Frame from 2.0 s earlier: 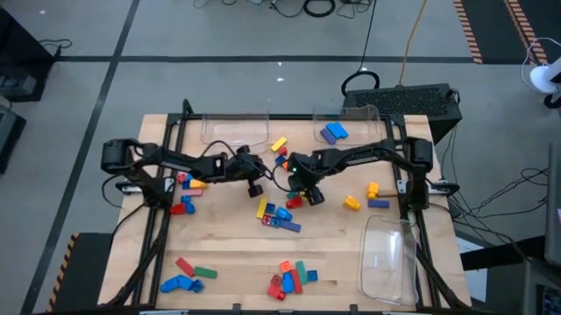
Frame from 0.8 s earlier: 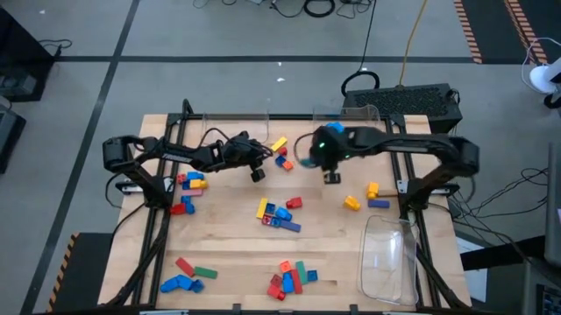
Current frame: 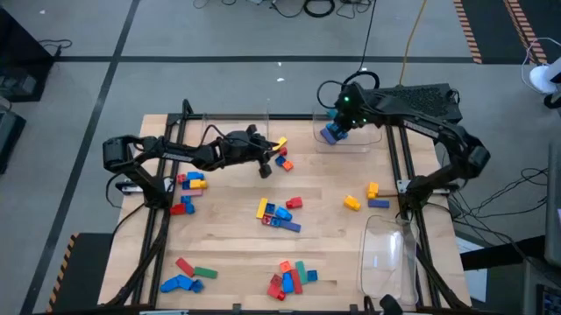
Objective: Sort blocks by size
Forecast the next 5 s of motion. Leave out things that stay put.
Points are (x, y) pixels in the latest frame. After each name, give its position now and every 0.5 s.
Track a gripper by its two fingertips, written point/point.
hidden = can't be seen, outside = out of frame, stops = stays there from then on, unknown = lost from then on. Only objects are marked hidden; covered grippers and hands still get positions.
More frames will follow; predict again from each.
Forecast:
long teal block: (334, 115) (334, 125) (335, 132) stops
small dark blue brick: (280, 160) (280, 160) (280, 160) (280, 160) (280, 160) (280, 161) (280, 162) hidden hidden hidden (281, 179)
small orange brick: (288, 165) (288, 165) (288, 165) (288, 165) (288, 165) (288, 165) (289, 167) (294, 170) (299, 174) stops
clear plastic bin: (235, 130) (235, 130) (233, 130) (229, 129) (225, 128) (221, 128) (219, 128) stops
robot's left gripper: (279, 145)/(281, 150) (282, 149)/(283, 155) (283, 145)/(286, 152) (273, 144)/(277, 152) (268, 148)/(272, 155) (285, 135)/(289, 142) (278, 138)/(279, 140) (273, 145)/(273, 145) (286, 166)/(286, 166) (284, 153)/(285, 153) (283, 147)/(283, 147)
robot's right gripper: (337, 124)/(340, 121) (334, 133)/(339, 131) (329, 125)/(337, 119) (330, 121)/(336, 116) (330, 128)/(335, 122) (330, 129)/(335, 124) (331, 130)/(336, 125) (331, 130)/(336, 125) (328, 135)/(333, 129) stops

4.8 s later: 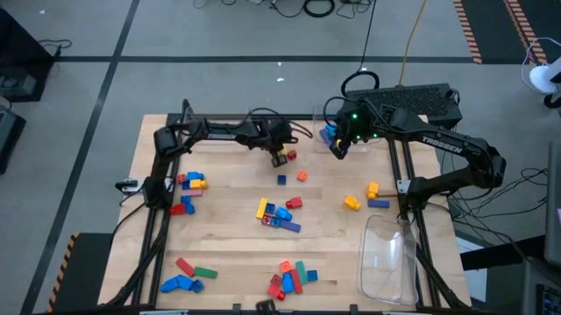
long yellow block: (282, 150) (283, 151) (289, 173) hidden hidden hidden hidden hidden (299, 190) stops
robot's left gripper: (280, 146)/(280, 146) (281, 151)/(282, 151) (287, 176)/(287, 176) (299, 192)/(299, 192) (291, 195)/(291, 195) (306, 196)/(306, 196) (295, 194)/(295, 194) (284, 186)/(284, 186) (270, 187)/(270, 187) (277, 191)/(277, 191) (291, 198)/(291, 198)
robot's right gripper: (329, 139)/(333, 133) (330, 141)/(335, 135) (329, 143)/(334, 137) (328, 169)/(331, 162) (318, 193)/(321, 187) (319, 198)/(323, 192) (310, 199)/(311, 189) (305, 193)/(306, 181) (300, 192)/(301, 180) (300, 187)/(302, 174) (284, 181)/(286, 169)

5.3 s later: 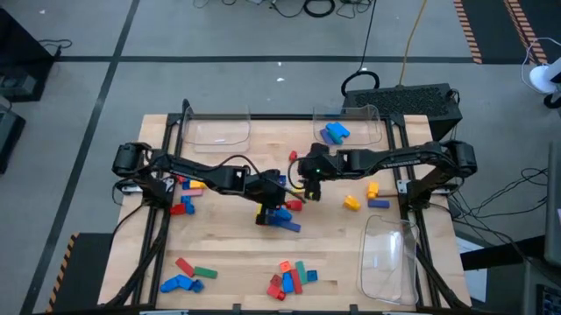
long yellow block: (301, 190) (301, 190) (301, 190) (310, 180) (321, 165) (340, 130) (345, 127) (351, 141) hidden (351, 141) (351, 141)
robot's left gripper: (285, 204)/(285, 204) (279, 207)/(279, 207) (274, 198)/(274, 198) (270, 190)/(270, 190) (272, 189)/(272, 189) (273, 185)/(273, 185) (272, 186)/(272, 188) (274, 189)/(274, 199) (288, 213)/(285, 223) (293, 220)/(291, 229) (292, 222)/(289, 231)
robot's right gripper: (300, 181)/(302, 168) (307, 191)/(309, 180) (307, 197)/(308, 186) (311, 190)/(311, 186) (327, 165)/(329, 162) (342, 140)/(345, 138) (347, 136)/(352, 133) (339, 137)/(348, 133) (326, 157)/(333, 151) (323, 174)/(330, 166) (322, 176)/(329, 168)

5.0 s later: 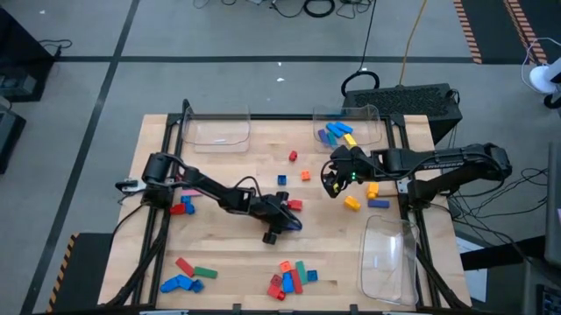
long purple block: (290, 226) (291, 226) (291, 224) (288, 220) (292, 202) (296, 184) (298, 180) (298, 177) hidden hidden hidden
robot's left gripper: (292, 222)/(289, 231) (287, 221)/(285, 230) (284, 222)/(283, 228) (287, 216)/(285, 222) (291, 193)/(291, 199) (295, 178)/(295, 185) (296, 177)/(296, 184) (296, 175)/(297, 184) (284, 177)/(285, 189) (266, 183)/(266, 195) (257, 192)/(255, 204)
robot's right gripper: (322, 176)/(329, 168) (322, 178)/(328, 170) (322, 181)/(328, 173) (322, 181)/(328, 173) (314, 184)/(320, 176) (307, 187)/(312, 180) (300, 185)/(305, 178) (302, 179)/(303, 178) (322, 150)/(323, 149) (343, 130)/(346, 129) (334, 137)/(344, 133)

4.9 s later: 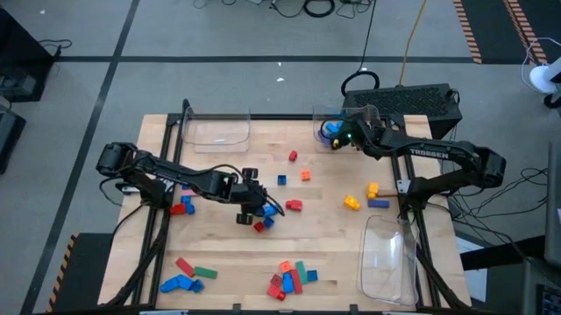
long yellow block: hidden hidden hidden hidden (259, 201) hidden (268, 194) (274, 195) (279, 197) (280, 192) (317, 151)
robot's left gripper: (261, 192)/(260, 203) (249, 199)/(248, 211) (246, 198)/(255, 213) (245, 202)/(253, 214) (248, 206)/(250, 211) (247, 197)/(249, 202) (262, 194)/(264, 200) (270, 198)/(271, 203) (271, 198)/(271, 203) (273, 189)/(275, 198) (276, 171)/(278, 181)
robot's right gripper: (339, 131)/(349, 128) (322, 155)/(330, 150) (319, 166)/(327, 160) (318, 169)/(326, 163) (313, 186)/(318, 177) (298, 193)/(300, 182) (290, 199)/(289, 188) (285, 197)/(283, 188) (284, 195)/(283, 190) (286, 189)/(286, 187) (324, 153)/(325, 151)

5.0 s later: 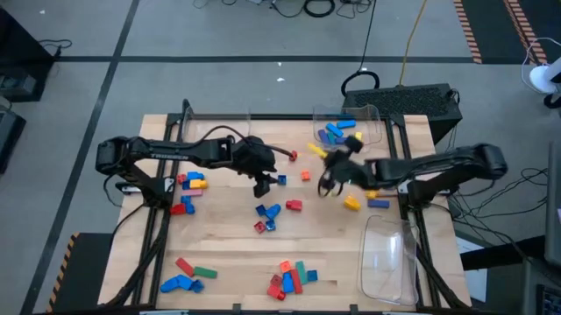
long yellow block: (317, 151) hidden hidden hidden (346, 148) stops
yellow stepped brick: (373, 190) (373, 190) (372, 190) (372, 190) (372, 190) (356, 189) (340, 188) (330, 187) stops
yellow stepped brick: (352, 203) (352, 203) (352, 203) (352, 203) (352, 203) (351, 203) (351, 204) (350, 204) (336, 204) (326, 204) (325, 203)
long purple block: (379, 204) (379, 204) (379, 204) (379, 204) (379, 204) (379, 204) (379, 204) (379, 204) (361, 201) (348, 200) (351, 192)
long natural wood block: (387, 192) (387, 192) (387, 192) (387, 192) (387, 192) (373, 188) (358, 184) (349, 182) hidden hidden hidden
robot's left gripper: (276, 171)/(278, 181) (281, 175)/(282, 185) (289, 174)/(290, 185) (303, 178)/(303, 189) (300, 182)/(300, 193) stops
robot's right gripper: (324, 153)/(325, 151) (336, 139)/(340, 137) (339, 149)/(344, 145) (379, 179)/(379, 178) (384, 190)/(384, 190) (382, 194)/(382, 194) (356, 190)/(356, 190) (379, 201)/(379, 201) (360, 201)/(360, 201) (344, 187)/(345, 186) (341, 189)/(345, 180)

